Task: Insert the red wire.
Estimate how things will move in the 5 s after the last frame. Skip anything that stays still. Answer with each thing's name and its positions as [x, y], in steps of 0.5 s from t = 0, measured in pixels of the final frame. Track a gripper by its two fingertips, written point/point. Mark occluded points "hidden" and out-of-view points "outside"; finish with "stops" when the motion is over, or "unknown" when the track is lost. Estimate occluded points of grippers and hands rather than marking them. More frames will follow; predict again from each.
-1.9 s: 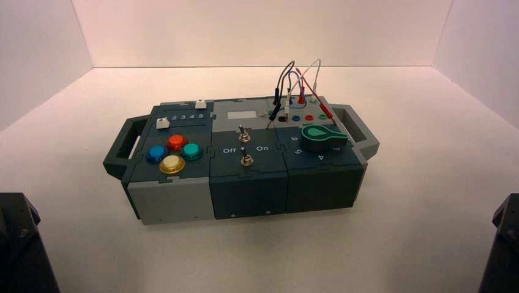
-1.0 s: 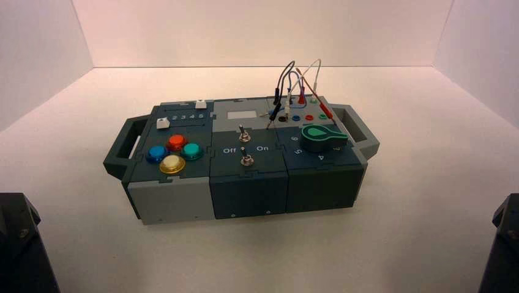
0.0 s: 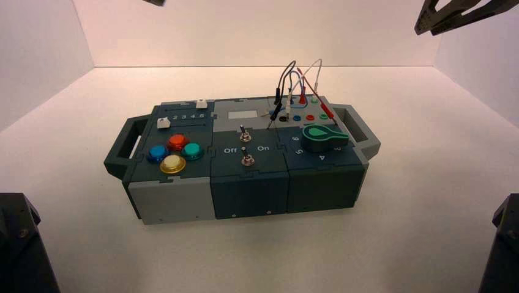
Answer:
robot's left gripper: outside [162, 6]/[167, 8] [179, 12]/[183, 13] [201, 26]/[204, 26] [206, 36]/[208, 36] [206, 35]/[208, 35] [205, 35]/[208, 36] [204, 31]/[207, 31] stops
robot's right gripper: [425, 19]/[460, 22] [424, 25]/[458, 28] [388, 53]/[424, 51] [366, 86]/[394, 69] [343, 109]/[365, 85] [334, 115]/[352, 88] [327, 117]/[344, 90] [321, 120]/[337, 93] [319, 121]/[334, 94] [318, 122]/[332, 97] [322, 120]/[331, 103]

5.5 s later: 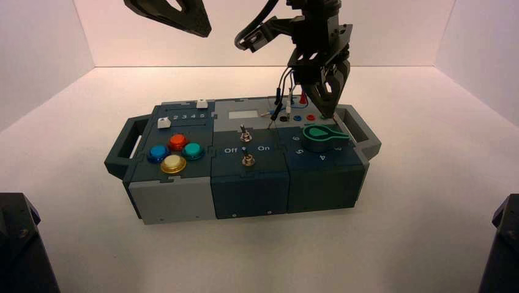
red wire: [316, 98] [315, 96] [310, 87] [309, 83] [309, 84] [308, 84] [306, 84] [305, 87] stops
robot's left gripper: [202, 28]/[205, 29] [201, 28]/[204, 29] [201, 39]/[201, 39] [206, 38]/[206, 38] [212, 43]/[212, 43] [228, 54]/[228, 54] [243, 58]/[243, 58] [253, 68]/[253, 68] stops
robot's right gripper: [326, 115]/[331, 105] [328, 109]/[329, 107] [321, 92]/[322, 90] [321, 88]/[323, 86] [319, 91]/[321, 89] [318, 90]/[320, 88] [311, 91]/[313, 89] [310, 96]/[313, 94] [307, 94]/[309, 93] [308, 97]/[310, 95] [309, 100]/[311, 98]

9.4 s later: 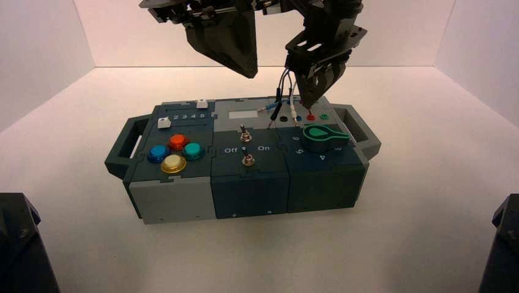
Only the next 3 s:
robot's left gripper: [256, 72]/[256, 72] [256, 73]/[256, 73] [261, 67]/[261, 67] [267, 66]/[267, 66] stops
robot's right gripper: [307, 100]/[309, 98] [307, 100]/[309, 98] [308, 102]/[310, 100] [312, 104]/[314, 102] [312, 106]/[314, 104] [310, 112]/[312, 110] [310, 114]/[312, 112]

